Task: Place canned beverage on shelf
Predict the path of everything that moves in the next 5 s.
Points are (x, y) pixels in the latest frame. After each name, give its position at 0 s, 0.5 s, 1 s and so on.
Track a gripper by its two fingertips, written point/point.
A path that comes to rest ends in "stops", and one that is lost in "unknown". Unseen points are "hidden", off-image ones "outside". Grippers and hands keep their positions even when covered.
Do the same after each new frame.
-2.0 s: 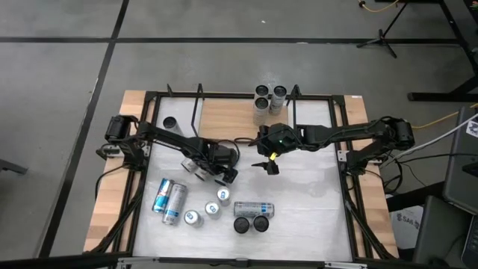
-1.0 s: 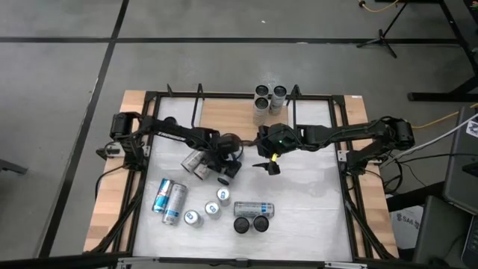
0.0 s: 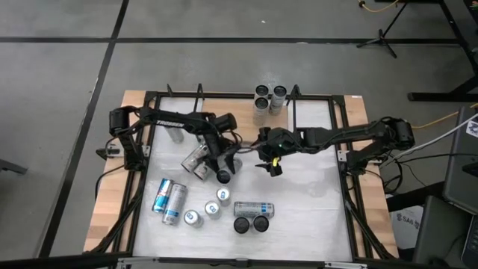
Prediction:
silver beverage can: (228, 170) (223, 170) (223, 172) (224, 174) (231, 179) (235, 178) (234, 179) (232, 182) stops
robot's left gripper: (223, 176)/(232, 173) (220, 180)/(232, 176) (220, 184)/(231, 181) (219, 183)/(233, 178) (218, 183)/(234, 178) (221, 180)/(236, 174) (230, 161)/(239, 161) (234, 156)/(231, 169) (228, 166)/(218, 178) (226, 169)/(216, 182) (226, 170)/(217, 182)

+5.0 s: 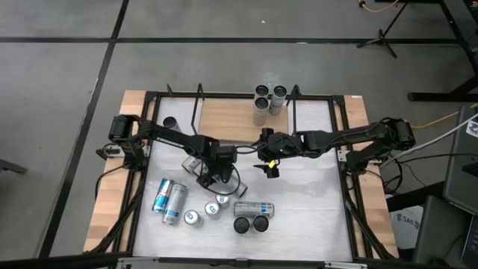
silver beverage can: (231, 182) (233, 182) (244, 173) (261, 161) (266, 158) (266, 160) stops
robot's left gripper: (226, 170)/(217, 182) (227, 170)/(222, 179) (236, 167)/(233, 176) (251, 160)/(249, 167) (256, 161)/(252, 167) (257, 162)/(252, 168) (258, 163)/(253, 169) (259, 162)/(254, 169) (259, 162)/(254, 168) (260, 160)/(255, 168) (261, 156)/(256, 167)
robot's right gripper: (253, 165)/(252, 146) (253, 165)/(252, 146) (260, 161)/(258, 141) (276, 155)/(274, 134) (284, 163)/(278, 141) (283, 167)/(276, 146) (276, 169)/(269, 148) (274, 170)/(267, 149) (271, 169)/(266, 153) stops

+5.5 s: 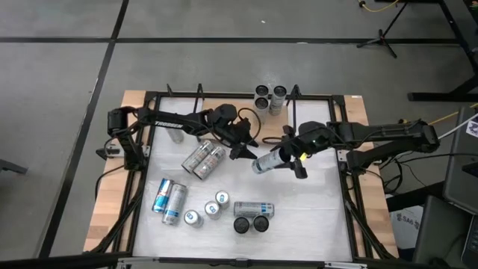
silver beverage can: (271, 161) (279, 137) (282, 118) (280, 117) stops
robot's left gripper: (258, 146)/(257, 157) (258, 142)/(258, 154) (259, 145)/(258, 158) (259, 148)/(259, 162) (259, 148)/(259, 162) (259, 148)/(259, 162) (259, 148)/(259, 163) stops
robot's right gripper: (274, 166)/(271, 153) (280, 142)/(280, 129) (281, 123)/(283, 112) (279, 119)/(281, 108) (277, 121)/(279, 111) (277, 122)/(278, 111) (277, 122)/(278, 111) (276, 121)/(277, 111) (275, 123)/(277, 108) (276, 123)/(278, 108) (281, 117)/(283, 101)

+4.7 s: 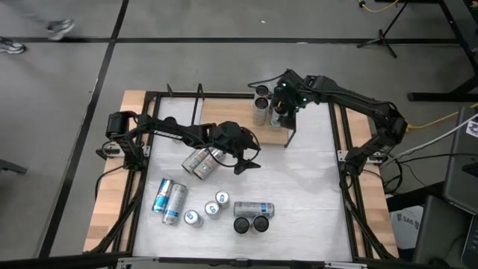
silver beverage can: (241, 223) (241, 223) (241, 223) (241, 223) (241, 223) (241, 223) (241, 223) hidden hidden (243, 219) (244, 207)
robot's left gripper: (261, 150)/(260, 166) (261, 149)/(262, 164) (259, 155)/(260, 171) (255, 185)/(250, 205) (246, 210)/(241, 233) (245, 216)/(241, 238) (246, 214)/(243, 236) (247, 214)/(245, 234) (247, 219)/(245, 233) (248, 218)/(246, 232) (247, 205)/(246, 220)
robot's right gripper: (277, 122)/(279, 106) (283, 116)/(286, 99) (280, 137)/(276, 120) (278, 146)/(273, 128) stops

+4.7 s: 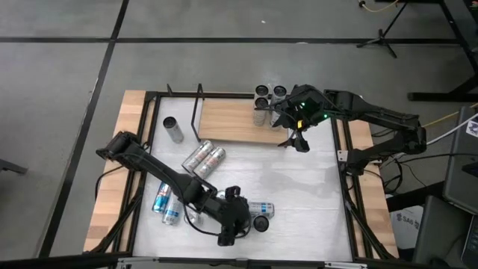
silver beverage can: (243, 219) (244, 199) (243, 181) (240, 164) (238, 154) stops
robot's left gripper: (247, 215)/(246, 230) (248, 195)/(247, 210) (250, 166)/(249, 180) (248, 150)/(247, 162) (244, 151)/(243, 163) (245, 150)/(243, 163) (245, 147)/(244, 164) (242, 142)/(241, 160) (229, 161)/(227, 178) (234, 162)/(233, 178) (234, 159)/(234, 176)
robot's right gripper: (278, 146)/(273, 128) (278, 146)/(273, 128) (278, 146)/(273, 128) (278, 146)/(273, 128) (274, 146)/(270, 129) (273, 147)/(268, 130) (273, 147)/(268, 130) (270, 150)/(264, 133) (260, 152)/(256, 137) (251, 156)/(248, 141) (250, 166)/(245, 151)

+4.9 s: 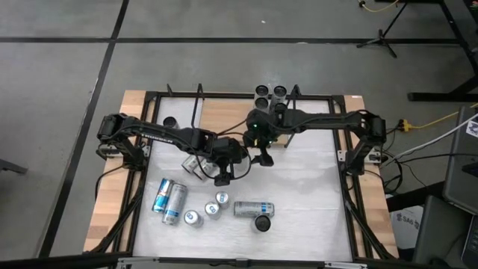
robot's left gripper: (235, 159)/(234, 176) (234, 155)/(235, 172) (230, 156)/(231, 173) (236, 158)/(237, 175) (235, 150)/(238, 167) (232, 150)/(234, 167) (221, 146)/(223, 164) (215, 144)/(217, 163) stops
robot's right gripper: (250, 164)/(245, 149) (253, 169)/(248, 154) (254, 167)/(250, 151) (252, 166)/(248, 151) (255, 171)/(250, 155) (255, 165)/(251, 148) (246, 155)/(243, 138) (241, 157)/(238, 139) (239, 160)/(236, 143) (238, 161)/(236, 145) (238, 159)/(236, 148)

